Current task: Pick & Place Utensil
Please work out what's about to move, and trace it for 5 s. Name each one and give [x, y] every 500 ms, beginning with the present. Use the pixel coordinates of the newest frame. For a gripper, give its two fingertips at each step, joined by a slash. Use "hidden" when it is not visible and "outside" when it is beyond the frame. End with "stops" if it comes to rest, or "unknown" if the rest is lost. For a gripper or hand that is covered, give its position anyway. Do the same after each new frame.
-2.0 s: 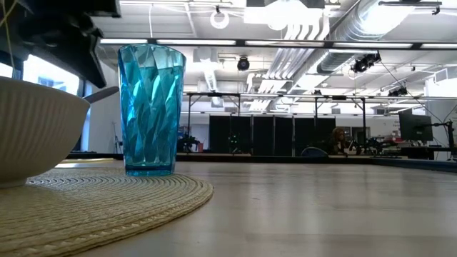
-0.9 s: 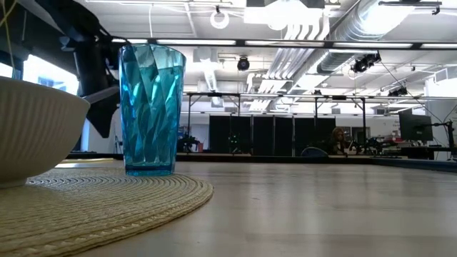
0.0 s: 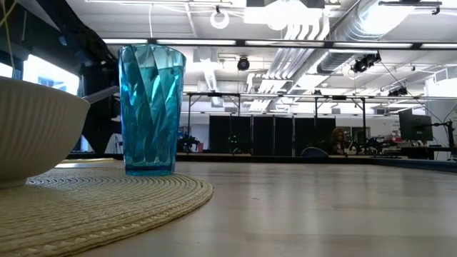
yellow straw: [80, 161] [80, 161] [77, 161] [72, 161] [69, 161] hidden hidden [108, 8] [125, 10] [141, 6] [165, 11]
robot's left gripper: [100, 148]/[104, 149] [72, 157]/[78, 158] [70, 158]/[76, 159] [73, 161]/[76, 162] [73, 153]/[73, 153] [107, 108]/[107, 108] [118, 33]/[118, 32] outside outside outside outside

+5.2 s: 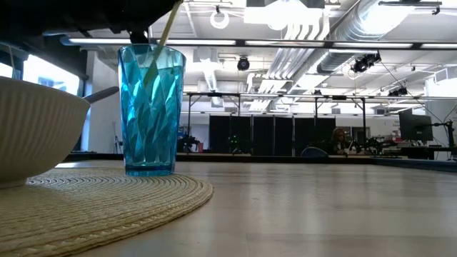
yellow straw: [174, 13] [176, 37] [171, 63] [169, 79] stops
robot's left gripper: outside [181, 28]/[181, 27] [179, 37]/[178, 29] outside [126, 16]/[118, 2] [128, 7]/outside [133, 13]/[127, 2] [135, 36]/[132, 26] [121, 38]/[117, 28] [125, 49]/[121, 42] [123, 63]/[121, 60]
robot's right gripper: outside outside outside outside [191, 21]/[192, 21] outside outside outside [338, 24]/[338, 24] [350, 48]/[350, 48] [348, 56]/[347, 56]

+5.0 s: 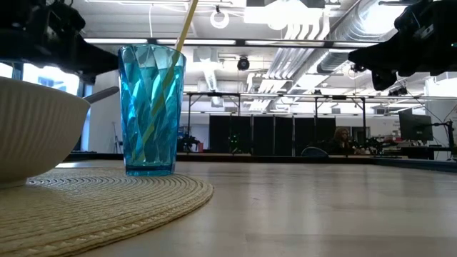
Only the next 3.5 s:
robot's left gripper: [123, 63]/[121, 60] [126, 79]/[126, 79] [125, 84]/[125, 84] stops

